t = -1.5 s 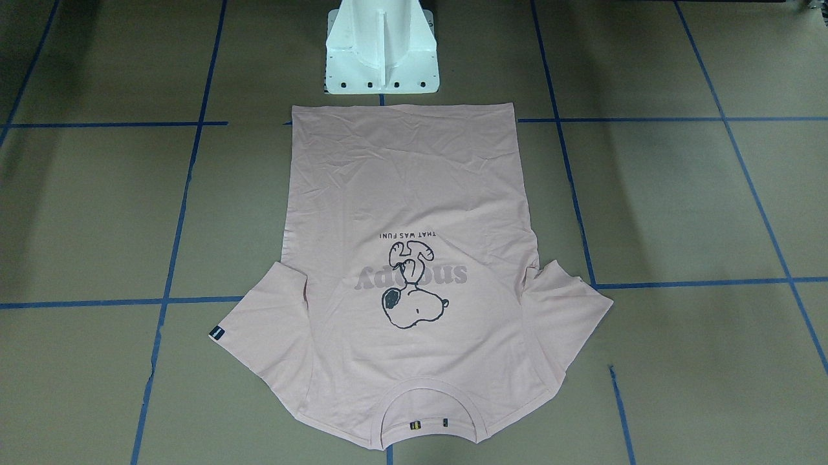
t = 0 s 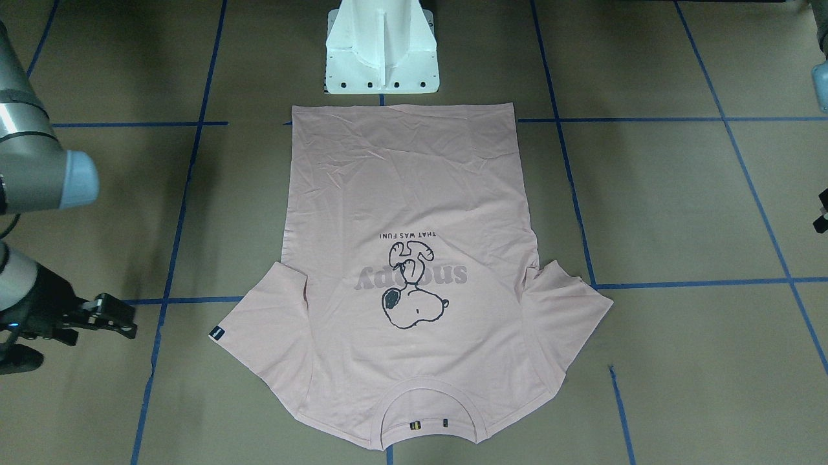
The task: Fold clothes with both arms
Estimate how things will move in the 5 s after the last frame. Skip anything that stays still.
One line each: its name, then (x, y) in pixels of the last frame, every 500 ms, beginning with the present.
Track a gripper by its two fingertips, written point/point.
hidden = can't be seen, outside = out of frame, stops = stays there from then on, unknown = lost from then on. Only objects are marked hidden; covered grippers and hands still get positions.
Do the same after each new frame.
robot's left gripper: outside/(820, 231) outside/(815, 247) outside/(815, 248) outside/(815, 248) outside/(815, 248) outside/(815, 249) outside/(815, 249) outside/(816, 250) outside/(816, 250) outside/(810, 259) (755, 296)/(706, 294)
robot's right gripper: (133, 334)/(78, 341) (224, 333)/(172, 339) (238, 334)/(188, 339) (236, 336)/(192, 341) (229, 338)/(205, 341) (227, 339)/(227, 339) (278, 308)/(277, 308) (352, 325)/(351, 325) (371, 336)/(362, 339) (394, 327)/(347, 340) (365, 300)/(312, 307)

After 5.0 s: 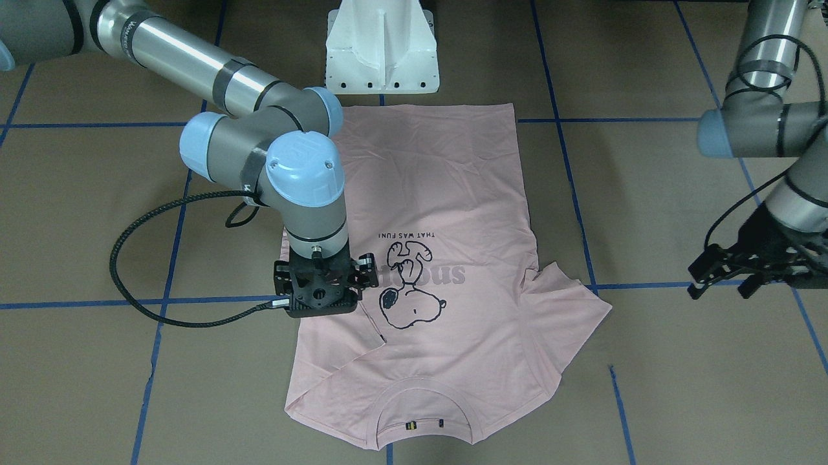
robot's left gripper: (747, 296)/(699, 296) (648, 304)/(605, 312) (632, 305)/(590, 313) (625, 305)/(587, 313) (614, 309)/(594, 313) (585, 301)/(585, 301) (496, 304)/(495, 304) (475, 326)/(474, 326) (472, 321)/(452, 328) (507, 261)/(462, 267) (557, 203)/(512, 202)
robot's right gripper: (361, 298)/(308, 304) (262, 275)/(203, 276) (237, 271)/(178, 274) (237, 271)/(178, 274) (237, 271)/(178, 273) (237, 271)/(178, 273) (237, 270)/(178, 272) (239, 270)/(179, 273) (233, 272)/(176, 277) (253, 228)/(201, 229) (300, 155)/(256, 151)

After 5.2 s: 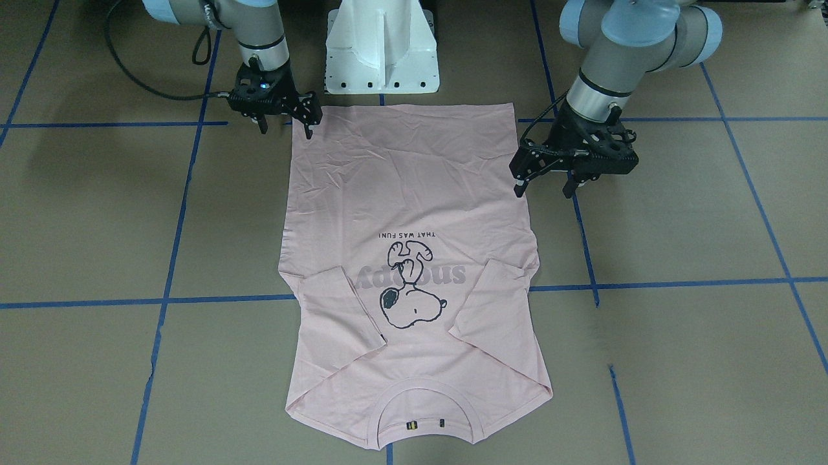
robot's left gripper: (563, 198)/(518, 196) (566, 195)/(521, 194) (566, 195)/(521, 194) (567, 196)/(522, 195) (567, 198)/(522, 197) (552, 188)/(511, 192) (527, 141)/(494, 153) (515, 110)/(485, 123) (511, 104)/(483, 117) (504, 107)/(486, 115) (492, 106)/(491, 106)
robot's right gripper: (309, 139)/(267, 135) (308, 117)/(270, 111) (311, 111)/(275, 106) (305, 116)/(281, 112) (293, 116)/(292, 116) (306, 112)/(305, 112) stops

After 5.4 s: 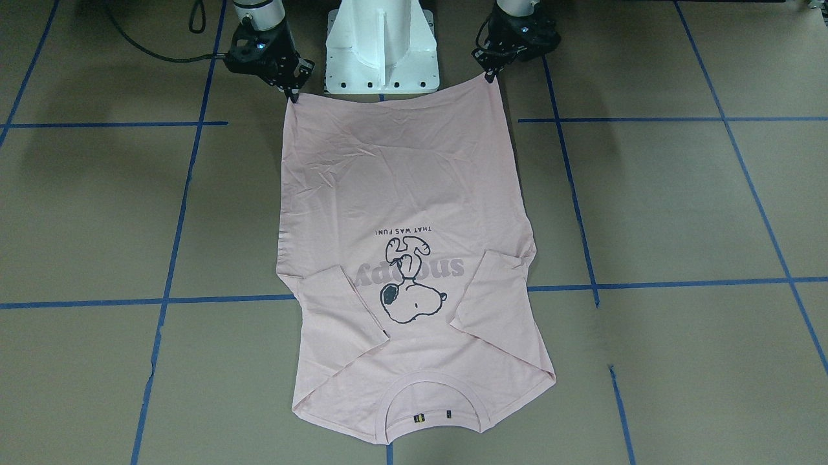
pink Snoopy T-shirt: (408, 265) (405, 248) (402, 231) (400, 215) (403, 225) (407, 235) (410, 245) stops
robot's left gripper: (489, 82)/(488, 82) (473, 24)/(472, 24) (481, 19)/(481, 19) (508, 83)/(507, 83) (525, 184)/(524, 184) (559, 254)/(558, 254) (562, 268)/(561, 269) (554, 270)/(553, 270) (569, 270)/(548, 275) (576, 252)/(533, 261) (567, 237)/(522, 243)
robot's right gripper: (295, 101)/(294, 101) (266, 45)/(265, 45) (271, 41)/(270, 41) (268, 145)/(267, 145) (287, 243)/(286, 243) (292, 303)/(291, 303) (286, 330)/(285, 330) (298, 328)/(297, 328) (308, 323)/(287, 325) (308, 258)/(258, 262) (308, 202)/(265, 199)

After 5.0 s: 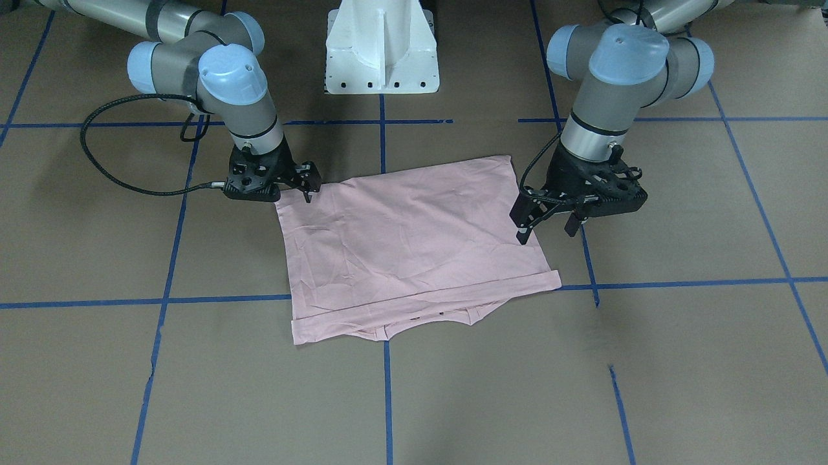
pink Snoopy T-shirt: (410, 247) (410, 247) (410, 247) (410, 247) (379, 224) (347, 202) (329, 188) (321, 180) stops
robot's left gripper: (567, 236)/(522, 243) (562, 232)/(517, 238) (561, 230)/(517, 236) (561, 229)/(517, 235) (560, 228)/(515, 234) (558, 226)/(513, 232) (553, 224)/(508, 229) (508, 195)/(469, 204) (462, 142)/(432, 159) (457, 129)/(430, 147) (449, 137)/(435, 145)
robot's right gripper: (309, 201)/(265, 198) (306, 199)/(263, 195) (302, 203)/(263, 199) (287, 202)/(282, 201) (269, 191)/(268, 191) (241, 137)/(241, 137) (239, 89)/(238, 89) (264, 90)/(237, 88) (276, 114)/(234, 112) (276, 121)/(234, 120) (276, 122)/(233, 121)

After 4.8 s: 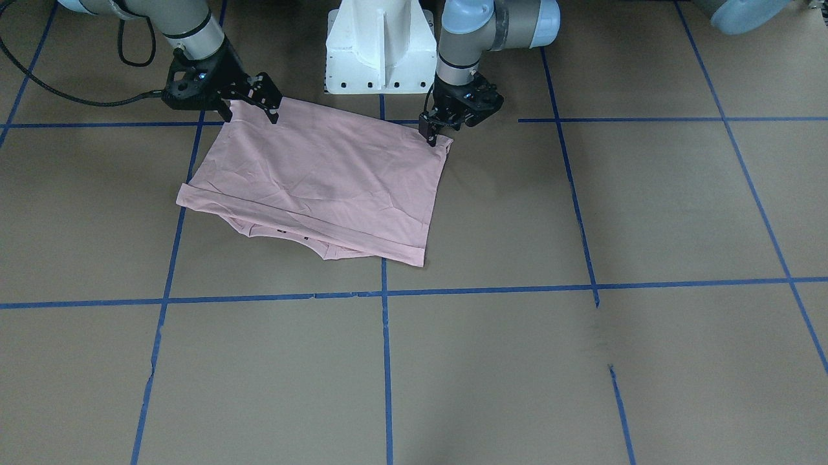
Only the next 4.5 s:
pink Snoopy T-shirt: (321, 180) (323, 184) (329, 189) (373, 211) (384, 228) (395, 246) (400, 253) stops
robot's left gripper: (454, 131)/(431, 146) (443, 142)/(442, 142) (457, 163)/(456, 163) (502, 218)/(501, 218) (510, 289)/(509, 289) (481, 331)/(480, 332) (493, 334)/(467, 344) (520, 247)/(479, 262) (482, 142)/(454, 161) (463, 112)/(440, 133)
robot's right gripper: (276, 122)/(233, 121) (275, 122)/(233, 121) (274, 123)/(232, 122) (273, 124)/(231, 122) (272, 125)/(230, 124) (268, 130)/(226, 128) (266, 136)/(223, 133) (268, 141)/(225, 138) stops

